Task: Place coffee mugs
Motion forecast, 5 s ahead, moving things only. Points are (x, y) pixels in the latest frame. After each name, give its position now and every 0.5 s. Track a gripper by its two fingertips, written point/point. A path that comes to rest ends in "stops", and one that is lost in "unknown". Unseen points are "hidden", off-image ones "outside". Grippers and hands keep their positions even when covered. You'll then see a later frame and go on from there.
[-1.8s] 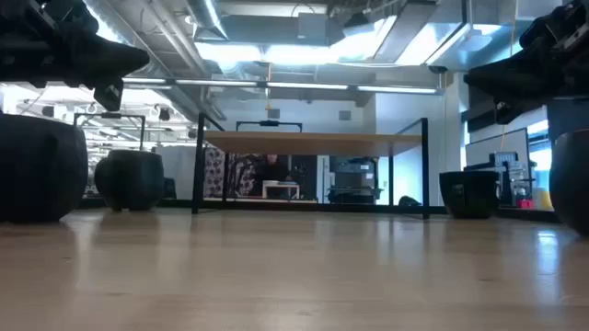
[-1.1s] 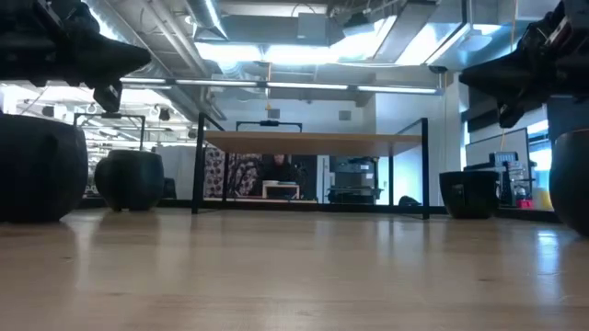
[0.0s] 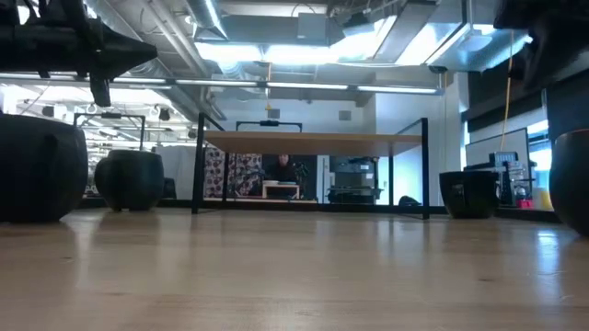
black rounded mug: (582, 183) (582, 183) (582, 183) (582, 183) (583, 181) (572, 168) (496, 137) (421, 105) (377, 95) (380, 113) (380, 114)
robot's left gripper: (157, 52)/(156, 50) (158, 60)/(158, 59) (158, 60)/(158, 59) (158, 61)/(158, 59) (158, 63)/(158, 61) (158, 67)/(158, 65) (157, 69)/(158, 67) stops
robot's right gripper: (537, 85)/(534, 89) (586, 119)/(583, 122) outside/(581, 136) outside/(575, 155) outside (587, 169)/(586, 169) (458, 86)/(458, 86) (377, 79)/(377, 79) (384, 102)/(384, 102) (383, 114)/(383, 114) (383, 118)/(383, 118)

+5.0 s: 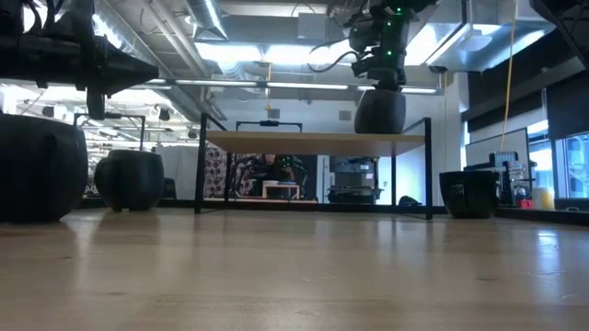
robot's left gripper: (158, 72)/(158, 70) (158, 72)/(158, 70) (158, 72)/(158, 70) (158, 72)/(158, 70) (158, 71)/(158, 69) (158, 71)/(158, 69) (158, 71)/(158, 70) (158, 71)/(158, 69) (163, 27)/(160, 12) outside outside
robot's right gripper: (383, 118)/(383, 118) (378, 118)/(380, 117) (370, 96)/(373, 95) (335, 89)/(337, 89) (339, 107)/(339, 107) (352, 108)/(352, 108) (363, 108)/(363, 108) (358, 42)/(358, 42) (421, 17)/(421, 17) outside outside

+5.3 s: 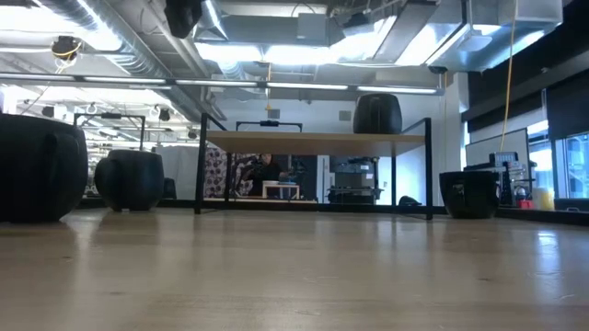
black rounded mug: hidden hidden hidden (485, 90) (439, 134) (394, 178) stops
robot's left gripper: outside outside outside (190, 29)/(185, 13) (190, 40)/(186, 26) (191, 39)/(186, 25) (191, 39)/(187, 25) (196, 37)/(192, 23) (212, 52)/(209, 37) (197, 39)/(191, 20) (192, 32)/(186, 13)
robot's right gripper: outside outside outside (445, 104)/(445, 104) (386, 154)/(386, 154) (385, 159)/(383, 160) (390, 96)/(395, 106) (412, 26)/(436, 50) (416, 66)/(441, 82) (409, 156)/(432, 178) (316, 125)/(341, 147)

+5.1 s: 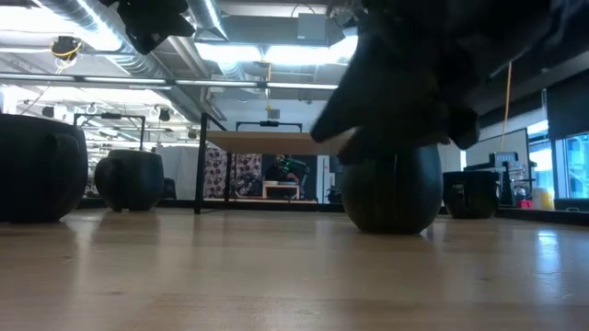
black rounded mug: (392, 179) (393, 180) (394, 180) (398, 179) (390, 164) (354, 128) (318, 92) (293, 70) (273, 46) (277, 92) (288, 157)
robot's left gripper: (192, 32)/(186, 13) (195, 34)/(190, 16) (196, 35)/(192, 17) (197, 35)/(192, 17) (197, 33)/(192, 16) outside (179, 12)/outside (187, 24)/(182, 9) (198, 26)/(195, 13) (203, 47)/(200, 35) (206, 55)/(203, 44)
robot's right gripper: (320, 138)/(345, 159) (410, 137)/(429, 149) (400, 139)/(427, 156) (386, 161)/(409, 171) (403, 169)/(403, 169) (361, 137)/(362, 138) (275, 57)/(275, 58) (265, 24)/(265, 25) outside (275, 70)/(275, 71) (268, 119)/(268, 119)

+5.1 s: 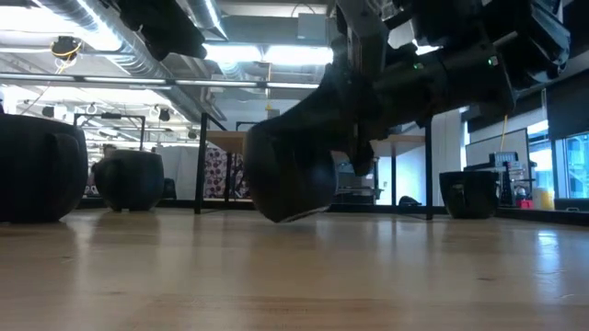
black rounded mug: (290, 170) (300, 177) (305, 179) (301, 179) (305, 180) (305, 180) (303, 180) (302, 179) (290, 110) (299, 68) (328, 86)
robot's left gripper: (206, 54)/(203, 44) (206, 54)/(203, 43) (208, 56)/(205, 46) (211, 54)/(210, 44) (210, 52)/(209, 42) (209, 50)/(207, 40) (209, 50)/(207, 40) (208, 51)/(206, 41) (175, 40)/(166, 26) (172, 23)/(165, 9) (173, 24)/(166, 11)
robot's right gripper: (268, 130)/(268, 130) (273, 149)/(276, 155) (312, 166)/(320, 178) (337, 151)/(348, 156) (346, 132)/(356, 139) (351, 151)/(361, 156) (336, 181)/(348, 183) (338, 187)/(342, 187) (317, 120)/(321, 122) (332, 57)/(336, 59) (341, 82)/(345, 84)

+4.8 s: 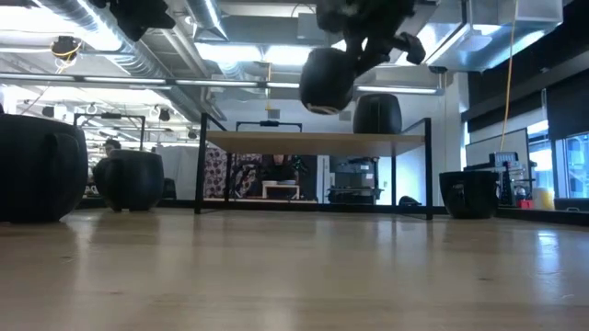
black rounded mug: (328, 81) (328, 95) (327, 106) (328, 113) stops
robot's left gripper: (173, 24)/(166, 11) (174, 24)/(167, 11) (176, 26)/(170, 14) (177, 25)/(170, 15) (176, 25)/(169, 15) (176, 25)/(169, 15) (176, 25)/(169, 15) (176, 25)/(169, 15) (177, 25)/(170, 15) (180, 33)/(175, 19) (163, 48)/(158, 29)
robot's right gripper: (341, 74)/(346, 76) (339, 90)/(343, 92) (338, 105)/(342, 106) (338, 111)/(342, 112) (340, 112)/(344, 112) (338, 109)/(348, 111) (330, 100)/(347, 103) (320, 95)/(337, 99) (305, 50)/(322, 57) (299, 40)/(316, 60) (346, 66)/(358, 84)

